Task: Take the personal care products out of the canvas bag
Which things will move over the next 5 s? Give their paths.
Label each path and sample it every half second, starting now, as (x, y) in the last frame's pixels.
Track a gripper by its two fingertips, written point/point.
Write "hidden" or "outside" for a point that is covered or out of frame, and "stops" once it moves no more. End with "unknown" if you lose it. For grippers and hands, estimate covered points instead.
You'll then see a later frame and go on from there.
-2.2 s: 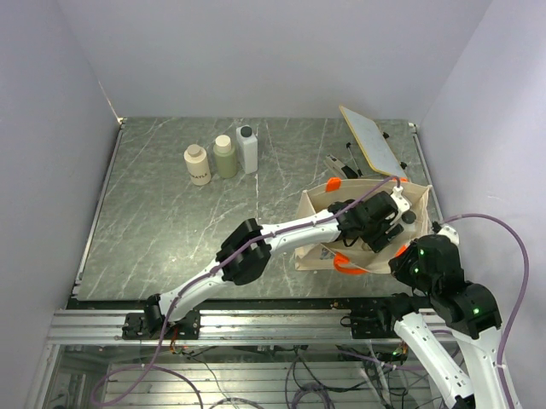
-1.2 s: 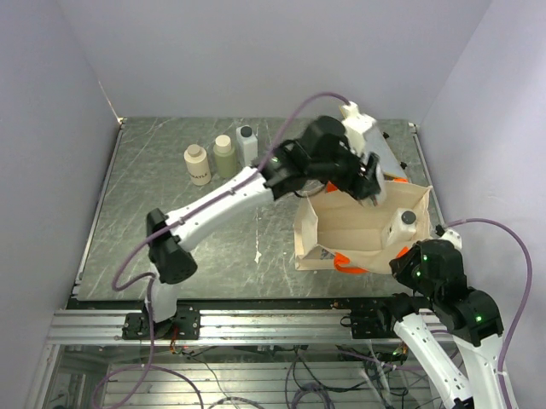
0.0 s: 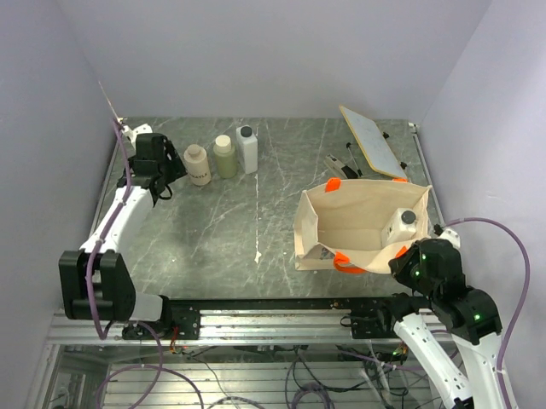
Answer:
robot's left gripper: (157, 179)/(180, 168) (159, 181)/(181, 174) (159, 179)/(181, 173) (155, 174)/(180, 167) (156, 164)/(182, 153) (241, 191)/(267, 188) (242, 191)/(269, 193) (217, 182)/(247, 189) (211, 178)/(242, 187) (207, 176)/(239, 184) (207, 176)/(239, 183)
robot's right gripper: (392, 262)/(394, 263) (390, 261)/(393, 262) (390, 261)/(392, 262) (390, 261)/(392, 262) (387, 258)/(398, 264) (396, 235)/(421, 244) (382, 207)/(410, 214) (386, 212)/(416, 219) (394, 213)/(423, 223) (388, 222)/(408, 230) (391, 220)/(406, 225)

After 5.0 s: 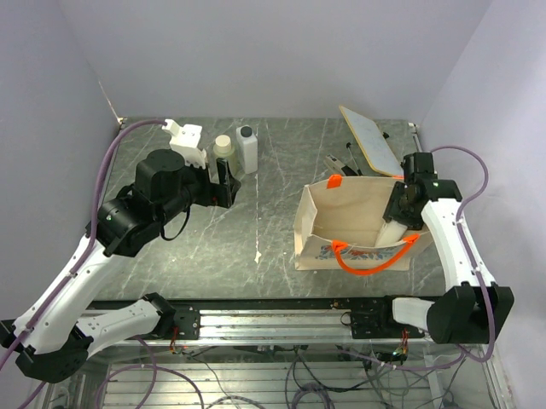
white bottle with dark cap: (393, 228) (385, 223) (364, 195) (348, 148) (301, 149) (290, 148) (271, 153) stops
robot's left gripper: (207, 176)/(239, 182) (210, 179)/(241, 185) (210, 175)/(241, 183) (202, 173)/(234, 180) (198, 162)/(233, 166) (209, 156)/(244, 158) (205, 150)/(240, 151) (203, 149)/(239, 152) (201, 148)/(237, 151) (198, 159)/(234, 161) (175, 169)/(210, 167)
robot's right gripper: (390, 221)/(405, 226) (386, 214)/(401, 222) (373, 191)/(383, 200) (360, 143)/(368, 150) (304, 139)/(316, 141) (286, 138)/(299, 137) (263, 144)/(276, 141) (262, 147)/(274, 144) (258, 144)/(277, 139) (263, 135)/(288, 130) (318, 137)/(354, 138)

